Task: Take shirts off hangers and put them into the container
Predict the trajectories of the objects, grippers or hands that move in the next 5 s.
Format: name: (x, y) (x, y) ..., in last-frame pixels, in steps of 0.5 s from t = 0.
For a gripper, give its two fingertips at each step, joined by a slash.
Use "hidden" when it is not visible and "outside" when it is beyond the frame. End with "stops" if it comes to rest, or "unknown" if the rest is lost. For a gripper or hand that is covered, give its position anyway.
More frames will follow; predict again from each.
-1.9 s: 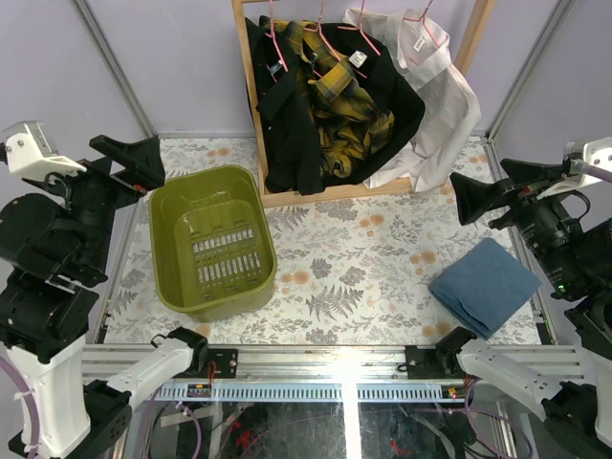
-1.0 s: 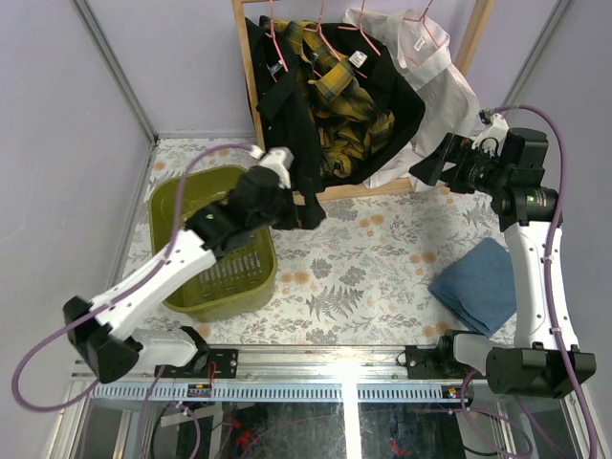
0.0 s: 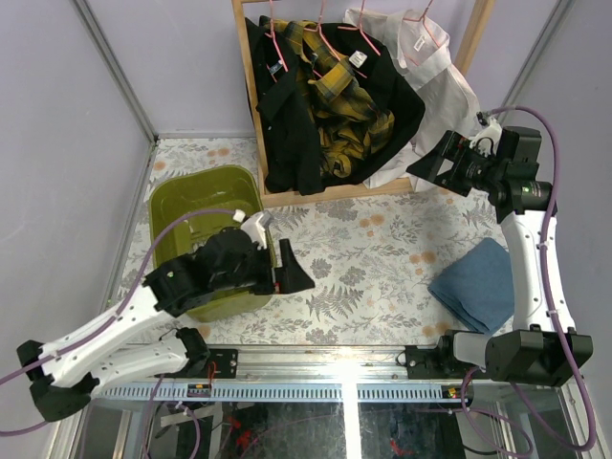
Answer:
green plastic basket: (212, 243) (208, 229) (204, 214) (203, 211) (203, 209) (197, 208) (190, 207) (184, 206) stops
robot's left gripper: (287, 286)/(315, 284) (241, 305)/(276, 295) (206, 270)/(241, 254) (187, 251)/(220, 231) (200, 231)/(230, 216) (273, 228)/(302, 220) (243, 232)/(275, 220) (231, 235)/(263, 226) (220, 233)/(252, 223) stops
robot's right gripper: (409, 169)/(432, 179) (408, 166)/(430, 178) (408, 169)/(431, 181) (416, 167)/(441, 178) (410, 161)/(430, 165) (402, 167)/(420, 171) (384, 169)/(408, 168) (350, 168)/(379, 158) (329, 136)/(359, 127) (290, 119)/(313, 111) (292, 117)/(302, 113)

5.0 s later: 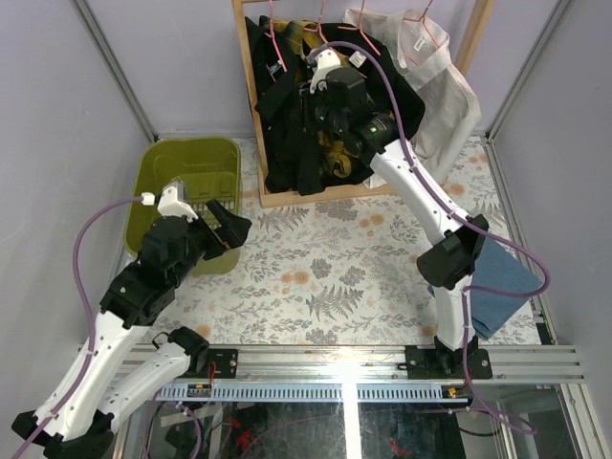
black button-up shirt: (286, 114) (284, 112) (292, 107) (307, 110) (325, 146) (339, 220) (338, 260) (334, 269) stops
pink wire hanger: (278, 63) (276, 63) (290, 57) (312, 55) (332, 84) (334, 142) (324, 188) (313, 202) (308, 204) (307, 207) (305, 211)
robot's left gripper: (219, 233)/(249, 221) (209, 233)/(238, 220) (211, 234)/(239, 219) (209, 233)/(236, 217) (202, 230)/(228, 215) (210, 225)/(235, 213) (237, 214)/(262, 211) (270, 192)/(291, 200) (281, 176)/(298, 187) (296, 177)/(308, 186) (299, 179)/(305, 184)
robot's right gripper: (292, 115)/(301, 112) (296, 109)/(296, 109) (306, 103)/(306, 103) (325, 110)/(325, 110) (390, 135)/(390, 135) (408, 183)/(408, 183) (378, 226)/(378, 226) (362, 239)/(362, 239) (359, 241)/(359, 241) (358, 243)/(358, 243) (356, 246)/(356, 246)

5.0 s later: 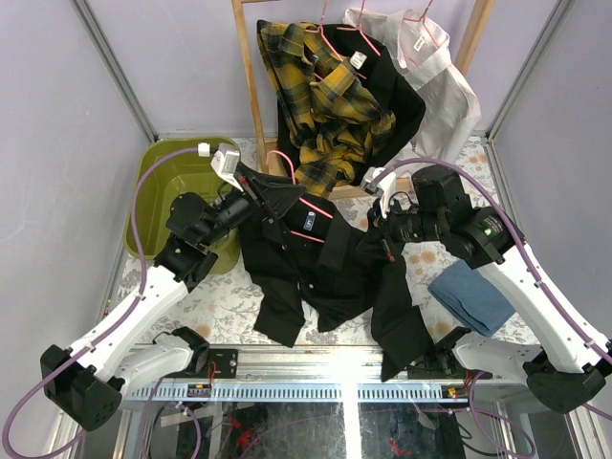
pink wire hanger: (305, 211) (300, 218) (304, 223) (306, 225) (306, 228) (307, 229) (303, 223) (296, 218) stops
robot's left gripper: (300, 179)/(305, 183) (299, 188)/(299, 188) (309, 194)/(309, 194) (306, 196)/(306, 196) (311, 200)/(312, 200) (312, 200)/(313, 200) (295, 194)/(296, 194) (288, 191)/(289, 191) stops
robot's right gripper: (357, 247)/(357, 247) (352, 246)/(367, 225) (344, 234)/(353, 226) (344, 244)/(357, 221) (343, 234)/(352, 223) (342, 232)/(346, 228) (361, 218)/(361, 218) (361, 227)/(380, 210) (351, 235)/(364, 222) (377, 218)/(381, 215) (347, 236)/(359, 224)

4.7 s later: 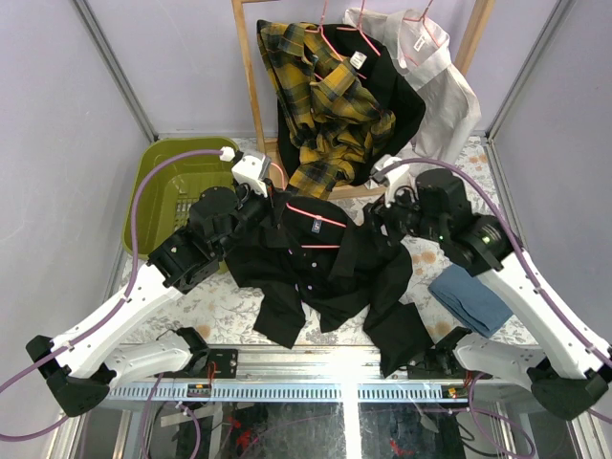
pink wire hanger: (296, 217) (296, 217) (295, 216) (291, 217) (290, 217) (292, 218) (296, 219) (307, 216) (317, 213) (318, 214) (331, 213)
robot's left gripper: (288, 191)/(289, 191) (289, 192)/(289, 192) (289, 192)/(289, 192) (279, 191)/(279, 192) (278, 193)/(279, 193) (285, 196)/(285, 196) (293, 195)/(293, 195) (287, 193)/(300, 200) (275, 213)/(297, 220) (274, 221)/(289, 218) (265, 223)/(265, 223)
robot's right gripper: (356, 231)/(374, 214) (354, 228)/(359, 223) (373, 213)/(373, 213) (395, 207)/(395, 207) (388, 213)/(403, 202) (369, 224)/(395, 199) (350, 246)/(363, 228) (364, 242)/(364, 242) (366, 241)/(366, 241) (365, 241)/(365, 241) (387, 245)/(387, 245)

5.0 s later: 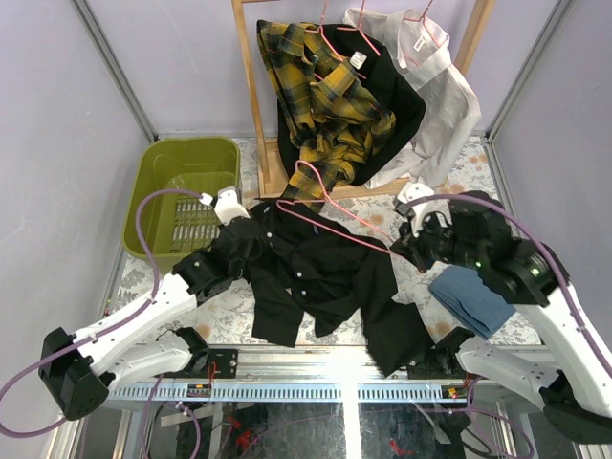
black button-up shirt: (328, 278) (329, 280) (329, 281) (329, 281) (329, 281) (329, 281) (329, 281) (329, 281) (329, 284) (329, 294) (329, 303)
pink wire hanger: (333, 212) (338, 168) (336, 125) (317, 88) (293, 69) (284, 69) (287, 69) (291, 69) stops
robot's left gripper: (263, 227)/(263, 227) (288, 247)/(288, 247) (271, 251)/(299, 263) (257, 246)/(288, 254) (257, 247)/(288, 253) (254, 247)/(286, 251) (260, 250)/(292, 250) (290, 229)/(324, 231) (293, 256)/(323, 258) (294, 272)/(295, 272) (315, 303)/(316, 303)
robot's right gripper: (392, 245)/(392, 245) (405, 225)/(405, 225) (383, 186)/(383, 186) (350, 143)/(350, 143) (306, 101)/(306, 101) (298, 125)/(319, 117) (343, 162)/(374, 152) (375, 221)/(404, 224) (379, 229)/(408, 233) (376, 233)/(406, 237) (376, 234)/(405, 238)

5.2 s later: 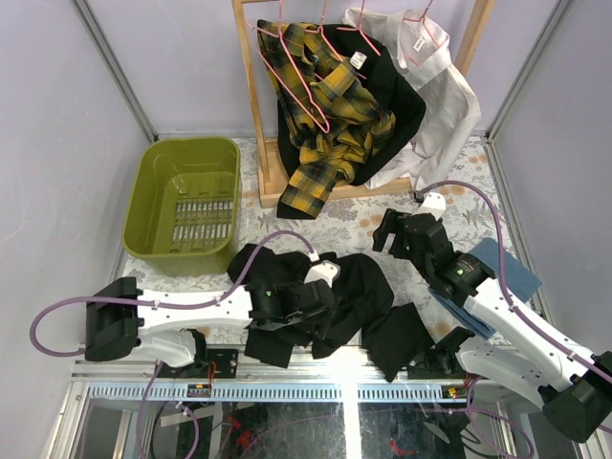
black button-up shirt: (329, 308) (330, 308) (331, 308) (331, 308) (331, 309) (299, 267) (261, 226) (211, 203) (229, 224) (232, 229) (232, 229)
robot's left gripper: (307, 314)/(328, 325) (297, 270)/(330, 279) (303, 290)/(333, 302) (317, 299)/(335, 308) (315, 295)/(316, 296) (282, 231)/(283, 231) (211, 182)/(212, 182) (152, 164)/(153, 164) (194, 225)/(195, 225) (184, 226)/(204, 214) (182, 202)/(213, 183)

